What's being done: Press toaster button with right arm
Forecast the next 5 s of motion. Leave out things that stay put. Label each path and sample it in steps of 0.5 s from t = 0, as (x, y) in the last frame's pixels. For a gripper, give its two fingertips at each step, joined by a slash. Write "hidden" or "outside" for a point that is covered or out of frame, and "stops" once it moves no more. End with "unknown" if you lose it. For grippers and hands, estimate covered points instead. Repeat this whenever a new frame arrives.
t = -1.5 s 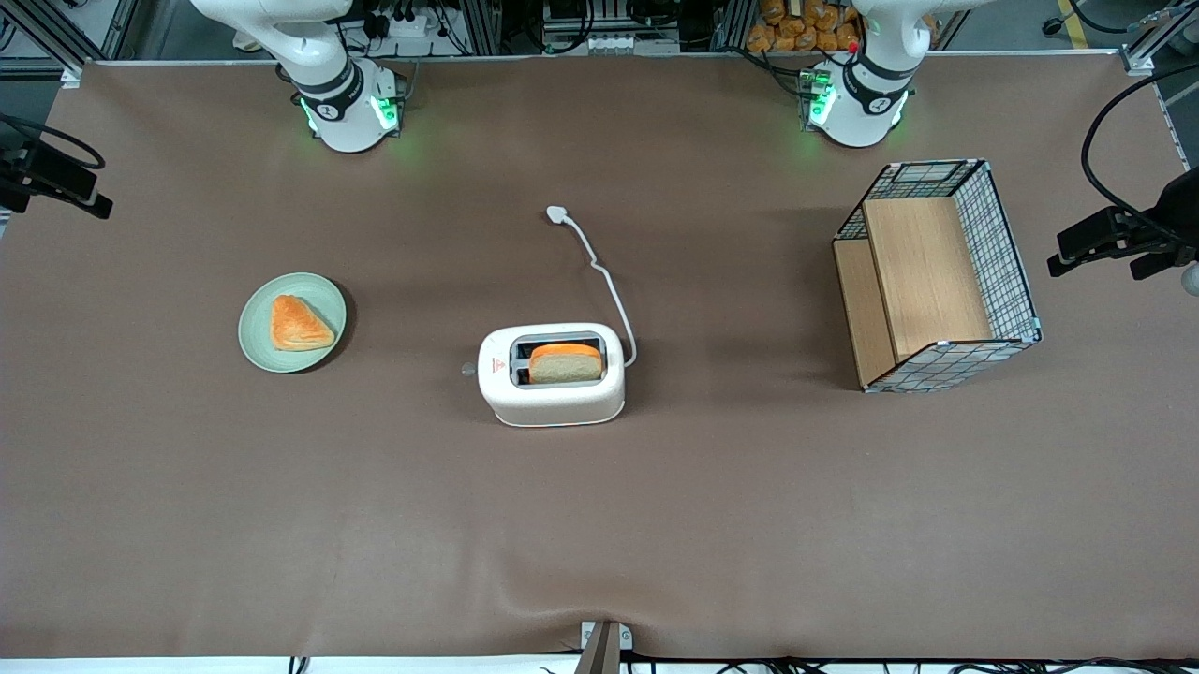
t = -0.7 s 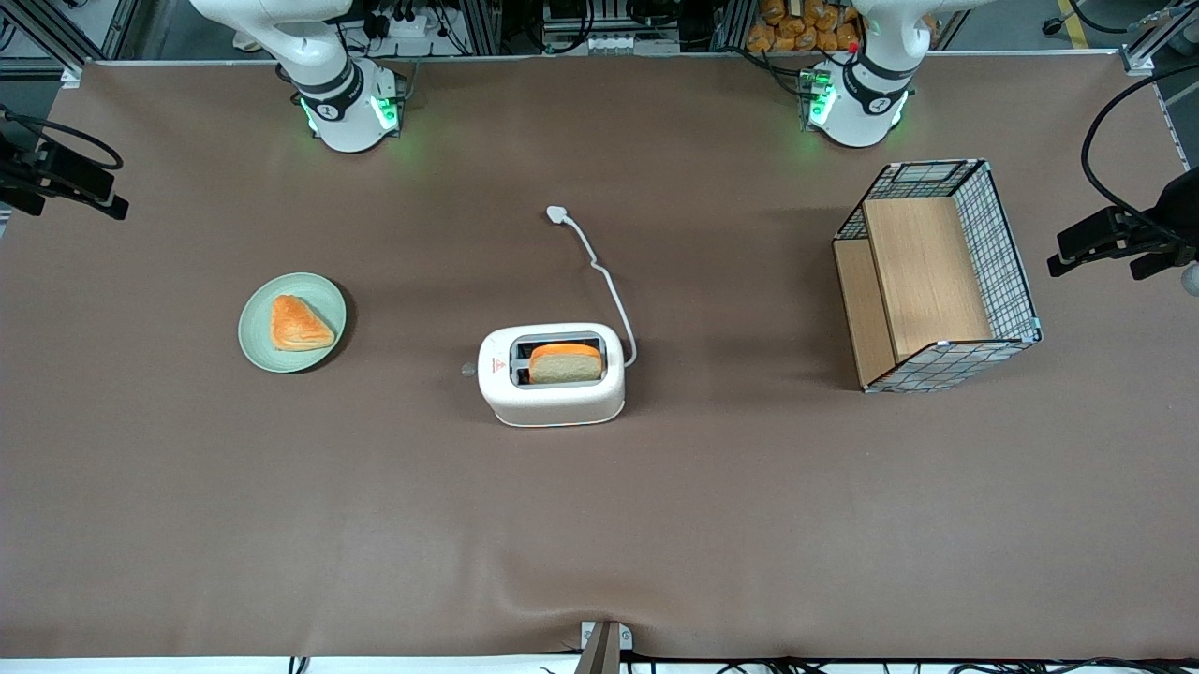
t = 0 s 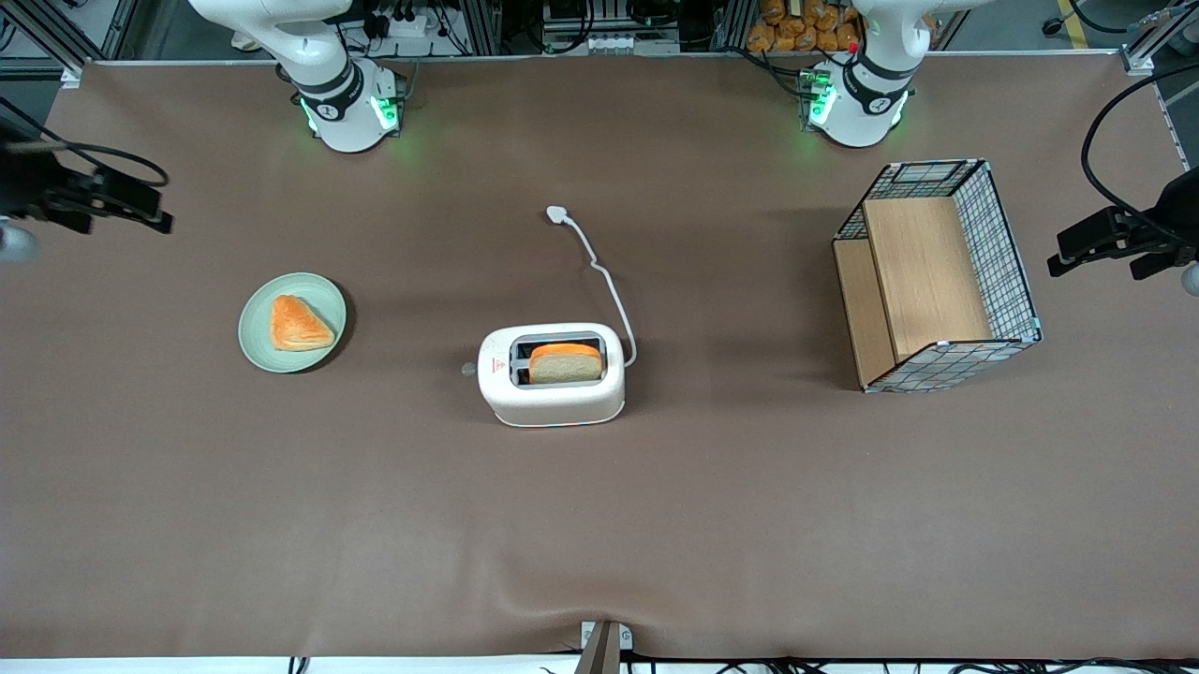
gripper: (100, 228)/(172, 226) (190, 263)/(256, 257) (261, 289)/(317, 281) (336, 315)/(382, 309) (383, 325)/(423, 322) (418, 335)/(449, 337) (451, 351)/(463, 351) (468, 358)/(468, 358) (468, 366)/(468, 366) stops

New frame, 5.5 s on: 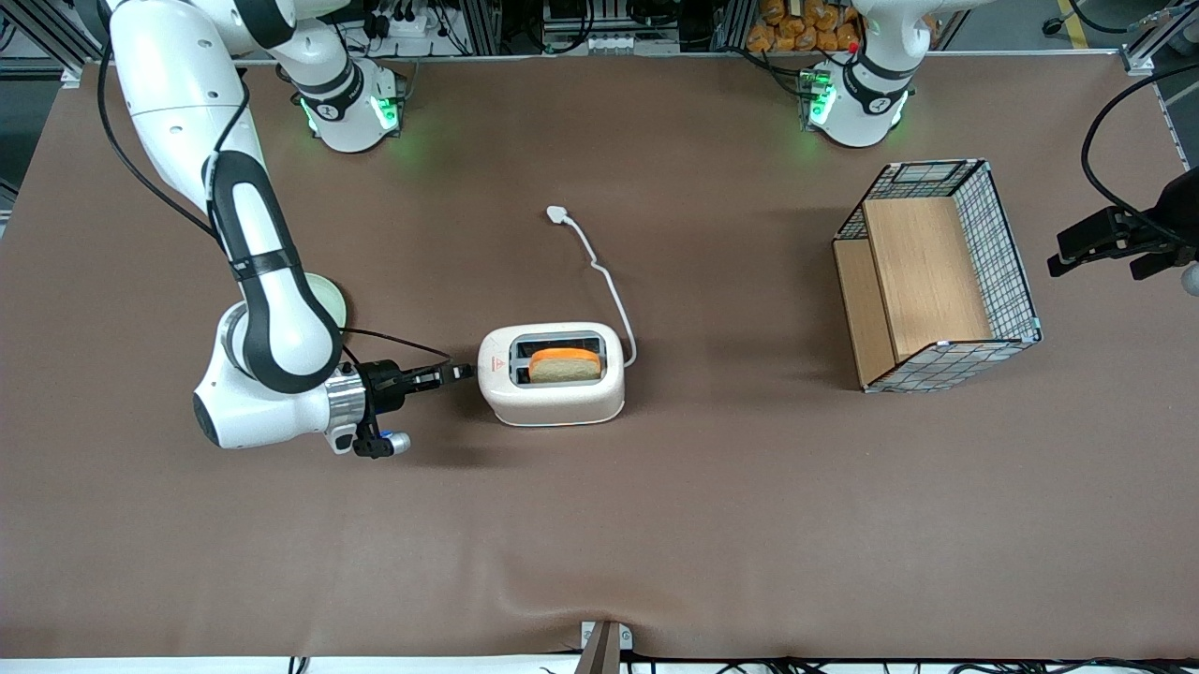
gripper: (471, 369)/(472, 369) (472, 370)/(472, 370) (475, 374)/(475, 374) (476, 377)/(477, 377) (476, 377)/(477, 377) (472, 379)/(473, 379) (452, 392)/(461, 390) (402, 403)/(435, 392) (333, 402)/(376, 385) (262, 383)/(313, 364) (196, 355)/(256, 335)

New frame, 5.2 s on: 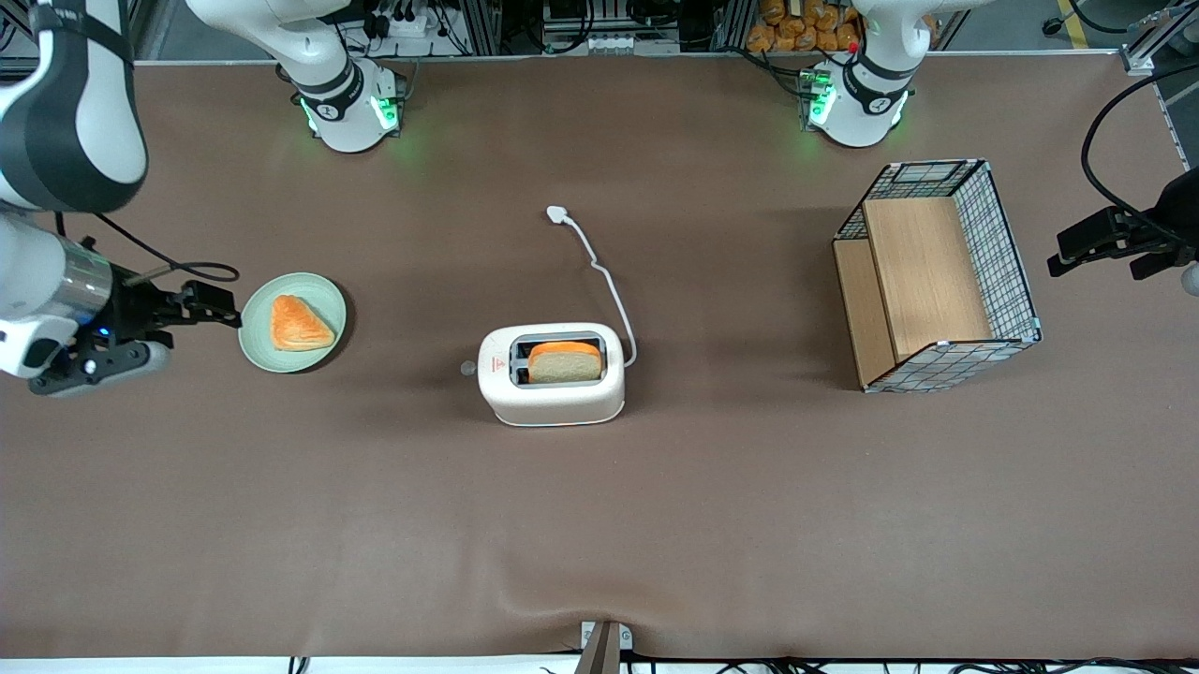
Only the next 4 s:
gripper: (175, 342)/(238, 322) (147, 310)/(213, 299) (107, 286)/(175, 279) (99, 241)/(166, 240) (76, 231)/(147, 233) (62, 229)/(136, 231) stops

